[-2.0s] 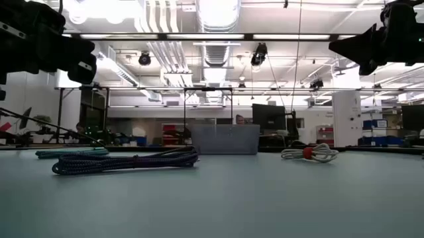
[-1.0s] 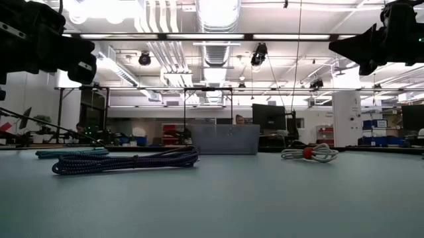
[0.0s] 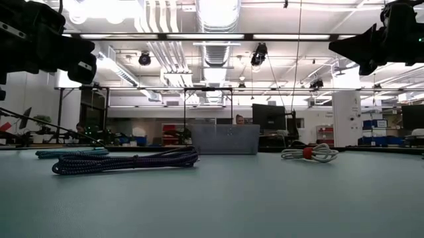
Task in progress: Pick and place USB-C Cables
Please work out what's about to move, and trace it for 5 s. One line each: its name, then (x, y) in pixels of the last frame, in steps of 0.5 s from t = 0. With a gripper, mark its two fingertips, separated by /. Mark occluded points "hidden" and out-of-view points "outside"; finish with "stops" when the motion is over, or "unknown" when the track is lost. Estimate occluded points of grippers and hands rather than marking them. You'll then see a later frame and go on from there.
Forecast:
left gripper: (92, 81)/(95, 45) (92, 81)/(95, 45) (92, 81)/(95, 45) (91, 66)/(95, 22) (91, 62)/(91, 5) (91, 69)/(110, 27) (92, 53)/(113, 26) (95, 41)/(113, 23) (98, 38)/(114, 25) (100, 39)/(115, 27) (102, 39)/(116, 28)
right gripper: (329, 46)/(361, 74) (329, 46)/(361, 74) (329, 46)/(361, 74) (329, 46)/(361, 81) (329, 46)/(361, 83) (329, 41)/(361, 80) (323, 32)/(354, 73) (302, 43)/(340, 74) (300, 77)/(337, 85) (326, 103)/(327, 101) (320, 119)/(312, 115)

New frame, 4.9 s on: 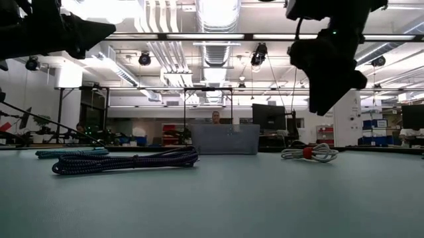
white coiled cable with red strap: (309, 153) (309, 153) (308, 152) (307, 152) (282, 115) (261, 85) (260, 86) (258, 87) (249, 89) (232, 98) (223, 118)
right gripper: (321, 116)/(312, 112) (317, 130)/(311, 126) (313, 145)/(309, 141) (309, 159)/(308, 156) (284, 121)/(282, 118) (263, 90)/(260, 88) (262, 90)/(259, 88) (261, 91)/(258, 89) (251, 93)/(249, 91) (234, 102)/(232, 100) (225, 122)/(223, 120)

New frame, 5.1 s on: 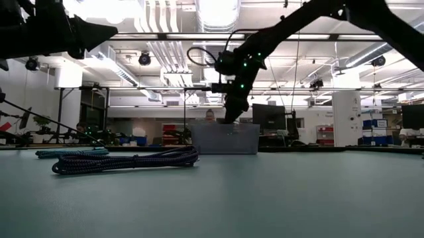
white coiled cable with red strap: (223, 124) (225, 135) (223, 138) (223, 140) (222, 143) stops
left gripper: (107, 38)/(118, 30) (112, 42)/(118, 38) (115, 41)/(118, 39) (115, 42)/(118, 40) (115, 42)/(118, 41) (115, 43)/(118, 42) (113, 56)/(116, 56) (117, 88)/(120, 87) (86, 126)/(91, 126) (72, 140)/(68, 141) (76, 141)/(71, 143)
right gripper: (226, 127)/(224, 125) (227, 136)/(225, 134) (225, 138)/(222, 136) (224, 138)/(221, 136) (224, 139)/(220, 136) (223, 139)/(219, 136) (228, 102)/(225, 100) (233, 79)/(229, 75) (245, 87)/(242, 83) (246, 93)/(242, 87) (242, 89)/(238, 84)

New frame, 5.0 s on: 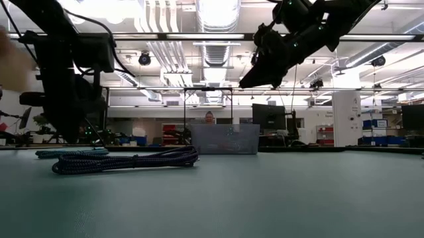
teal braided cable bundle: (72, 153) (72, 153) (72, 153) (74, 153) (75, 153) (76, 153) (76, 153) (77, 151) (117, 110) (148, 80) (166, 66)
left gripper: (76, 141)/(71, 143) (88, 143)/(77, 143) (86, 152)/(82, 154) (86, 153)/(82, 155) (87, 153)/(85, 155) (89, 153)/(87, 155) (93, 154)/(91, 155) (92, 153)/(89, 155) (128, 106)/(128, 109) (156, 73)/(157, 75) (173, 57)/(174, 60)
right gripper: (242, 89)/(238, 84) (244, 92)/(240, 87) (246, 95)/(242, 89) (245, 95)/(241, 88) (245, 95)/(240, 87) (245, 95)/(240, 87) (245, 95)/(240, 87) (245, 95)/(240, 87) (241, 78)/(239, 72) (231, 64)/(231, 59) (214, 54)/(213, 46)

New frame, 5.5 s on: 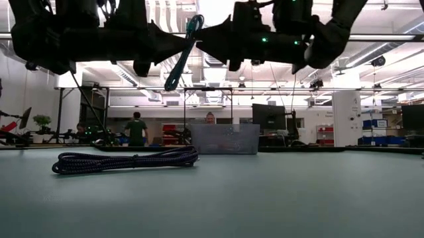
teal braided cable bundle: (184, 53) (184, 52) (184, 52) (207, 60) (252, 76) (281, 95) (276, 86) (248, 77) (233, 76) (228, 93) (223, 112)
left gripper: (189, 42)/(191, 44) (188, 41)/(190, 43) (188, 42)/(189, 44) (186, 51)/(189, 49) (183, 61)/(187, 51) (183, 57)/(187, 47) (179, 50)/(183, 41) (168, 36)/(172, 25) (156, 23)/(160, 12) (153, 26)/(159, 17) (154, 30)/(160, 22)
right gripper: (196, 45)/(195, 34) (186, 35)/(189, 34) (181, 30)/(185, 34) (201, 41)/(202, 41) (237, 63)/(236, 59) (257, 84)/(254, 79) (254, 82)/(252, 78) (231, 72)/(229, 69) (219, 71)/(217, 68) (214, 90)/(212, 87) (211, 112)/(209, 109)

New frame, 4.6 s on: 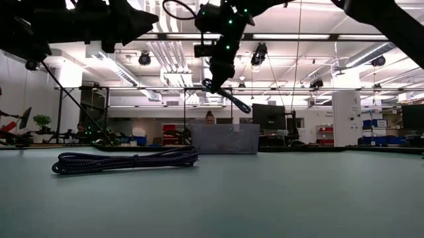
teal braided cable bundle: (227, 96) (223, 116) (223, 125) (224, 131) (225, 133) (225, 133) (224, 133) (222, 132) (223, 135) (223, 139) (223, 139)
left gripper: (153, 27)/(159, 19) (154, 31)/(160, 23) (151, 36)/(157, 30) (149, 39)/(155, 34) (149, 39)/(154, 35) (148, 41)/(154, 36) (149, 45)/(155, 39) (149, 50)/(156, 42) (149, 52)/(157, 45) (150, 55)/(158, 48) (150, 61)/(158, 54)
right gripper: (213, 93)/(211, 91) (210, 116)/(209, 114) (211, 127)/(210, 124) (214, 134)/(212, 131) (218, 135)/(214, 132) (218, 133)/(215, 131) (215, 129)/(212, 127) (211, 125)/(209, 123) (209, 125)/(207, 123) (208, 122)/(206, 120) (207, 106)/(206, 104)

